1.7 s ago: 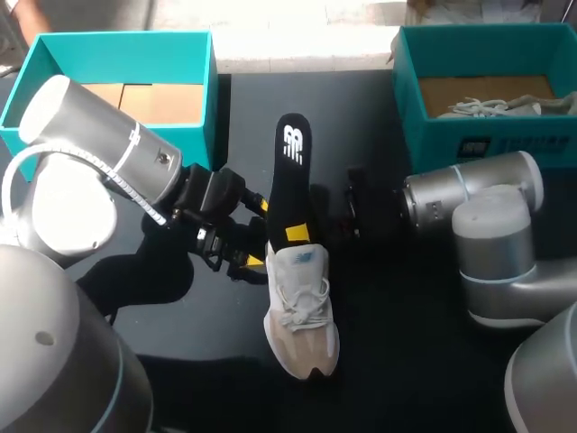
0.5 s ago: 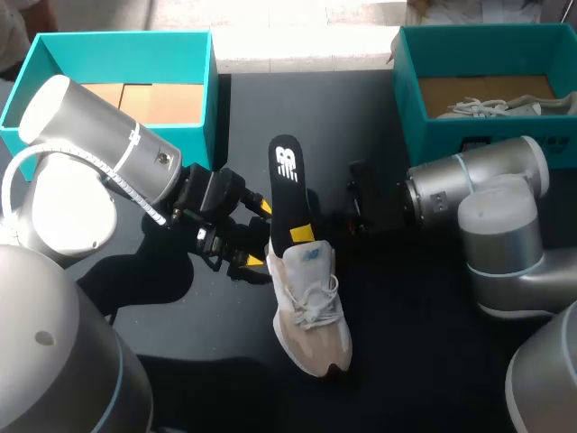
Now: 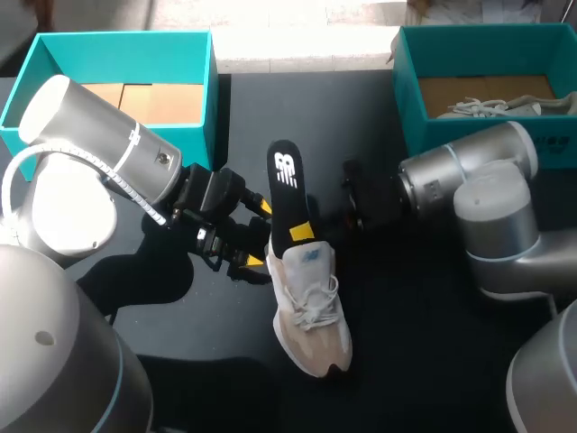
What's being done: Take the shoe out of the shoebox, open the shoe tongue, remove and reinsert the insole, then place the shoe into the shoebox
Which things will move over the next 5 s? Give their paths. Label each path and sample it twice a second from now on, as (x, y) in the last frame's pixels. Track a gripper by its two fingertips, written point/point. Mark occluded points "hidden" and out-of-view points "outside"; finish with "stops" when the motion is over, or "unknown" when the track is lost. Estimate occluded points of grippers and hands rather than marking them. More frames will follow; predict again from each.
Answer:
black insole with white logo: (294, 219) (296, 230) (296, 235) (297, 246) (298, 255) (300, 261) (303, 273) (305, 282) (306, 287) (308, 295) (308, 293)
robot's right gripper: (291, 238)/(291, 238) (297, 257)/(297, 256) (291, 245)/(292, 241) (290, 235)/(291, 234) (299, 259)/(300, 259) (291, 242)/(292, 239) (296, 260)/(296, 260) (296, 258)/(298, 256) (296, 250)/(296, 249) (301, 264)/(302, 264) (294, 253)/(298, 249)

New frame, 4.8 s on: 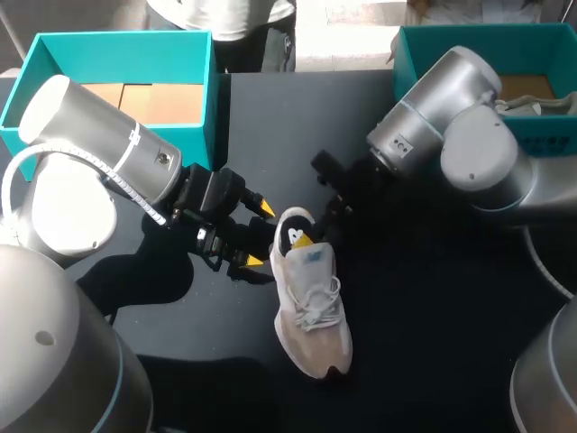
robot's left gripper: (270, 222)/(260, 265) (270, 222)/(260, 265) (270, 222)/(260, 265) (270, 222)/(260, 265) (248, 213)/(230, 256) (188, 171)/(175, 218) (161, 153)/(151, 202) stops
robot's right gripper: (296, 256)/(300, 254) (291, 249)/(294, 245) (278, 224)/(280, 218) (317, 220)/(321, 218) (323, 228)/(323, 228) (312, 238)/(312, 238) (298, 246)/(298, 246) (313, 258)/(313, 258) (304, 254)/(304, 254) (300, 257)/(300, 257) (316, 262)/(316, 262)

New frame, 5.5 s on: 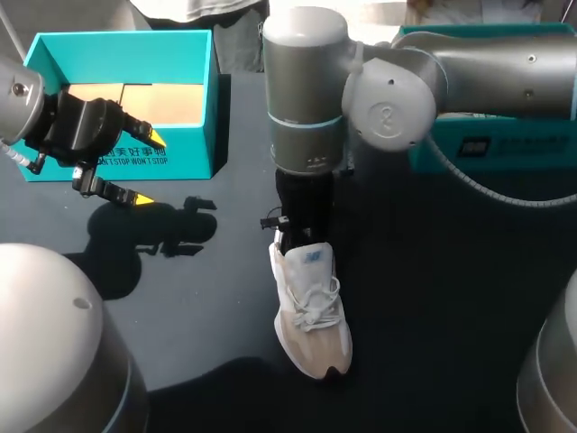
robot's right gripper: (306, 270)/(310, 270) (282, 276)/(321, 269) (276, 268)/(323, 258) (287, 265)/(340, 256) (301, 275)/(323, 272) (302, 271)/(319, 268) (301, 252)/(321, 244) (297, 252)/(327, 216) (302, 233)/(311, 188) (287, 240)/(293, 198) (302, 240)/(297, 198)

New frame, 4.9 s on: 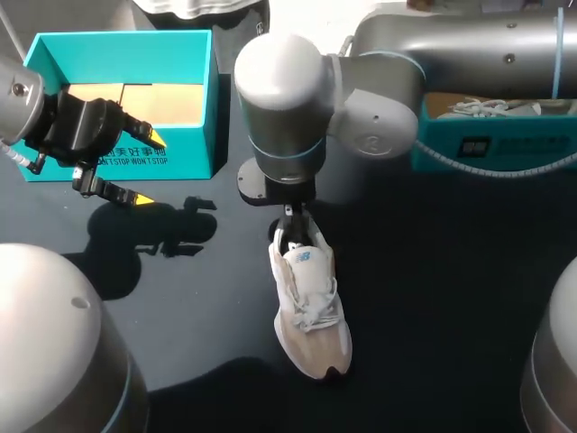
white and beige sneaker: (310, 297) (311, 295) (311, 293) (319, 281) (354, 227) (363, 215) (402, 163) (443, 125) (470, 106) (521, 69) (560, 39)
black insole with white logo: (308, 293) (309, 292) (310, 290) (317, 279) (352, 228) (360, 216) hidden hidden hidden hidden hidden
robot's right gripper: (300, 240)/(297, 198) (303, 235)/(297, 206) (302, 229)/(301, 222) (302, 216)/(302, 209) (322, 152)/(320, 145) (328, 141)/(326, 134) (361, 99)/(359, 92) (426, 54)/(425, 48) (431, 55)/(430, 48) (496, 17)/(495, 11) (533, 1)/outside

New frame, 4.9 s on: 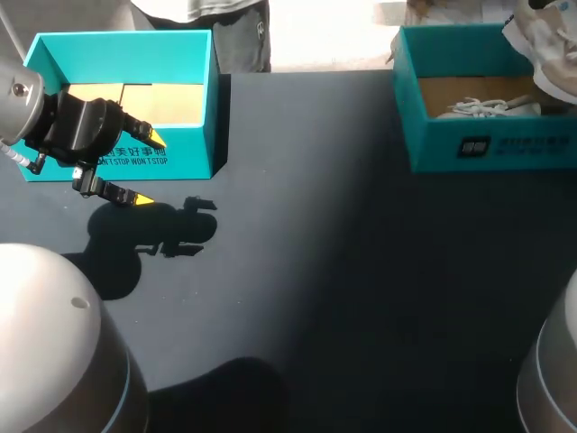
white and beige sneaker: (561, 41) (555, 32) (550, 23) (531, 16) (512, 9) (499, 13) (497, 32) (495, 51) (493, 62) (488, 67) (485, 76)
robot's right gripper: (533, 4)/outside outside outside outside outside outside (573, 37)/outside (566, 54)/(572, 53) (558, 58)/(565, 57) (552, 64)/(559, 64) (546, 75)/(552, 74)

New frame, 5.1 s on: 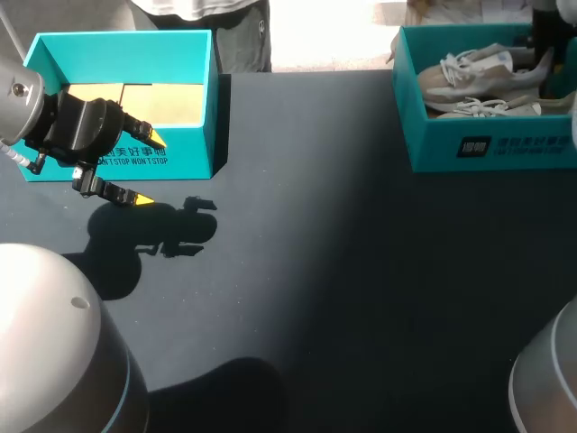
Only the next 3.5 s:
robot's left gripper: (161, 153)/(151, 203) (161, 153)/(151, 203) (161, 153)/(151, 203) (161, 153)/(151, 203) (161, 153)/(151, 203) (161, 153)/(151, 203) (164, 152)/(154, 201) (134, 140)/(147, 187)
robot's right gripper: (546, 76)/(552, 75) (537, 84)/(543, 84) (534, 79)/(552, 77) (534, 74)/(559, 73) (524, 53)/(555, 51) (533, 36)/(575, 37) (532, 50)/outside (525, 80)/(571, 81)

